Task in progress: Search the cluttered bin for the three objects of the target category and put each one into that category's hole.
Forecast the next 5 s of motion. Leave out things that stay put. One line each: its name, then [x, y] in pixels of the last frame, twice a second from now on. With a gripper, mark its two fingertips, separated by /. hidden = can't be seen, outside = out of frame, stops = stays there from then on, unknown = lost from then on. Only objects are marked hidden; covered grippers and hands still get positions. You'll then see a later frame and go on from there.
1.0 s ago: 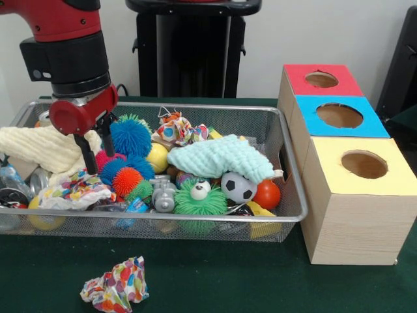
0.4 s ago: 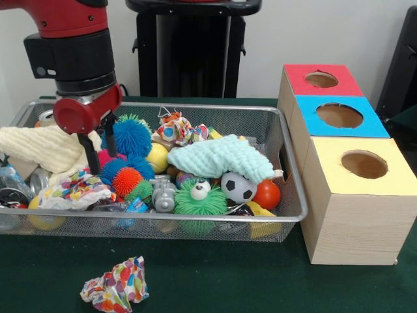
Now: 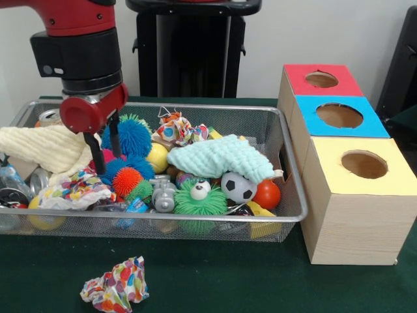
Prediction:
gripper: [117, 160]/[107, 173] [114, 159]/[104, 173] [111, 159]/[101, 172] [110, 159]/[99, 172] [110, 159]/[100, 172] [115, 156]/[105, 169] [115, 154]/[106, 167] [111, 152]/[101, 165] [102, 147]/[89, 161] [101, 146]/[87, 159] [101, 143]/[87, 157]

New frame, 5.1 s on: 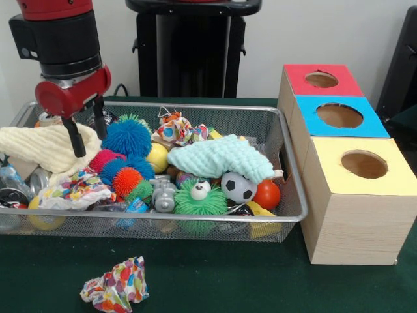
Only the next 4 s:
gripper: [100, 142]/[86, 156] [90, 135]/[73, 148] [85, 134]/[69, 147] [85, 134]/[69, 147] [93, 136]/[77, 149] [99, 140]/[85, 153] [92, 136]/[75, 149] [81, 131]/[60, 142] [84, 129]/[58, 134]

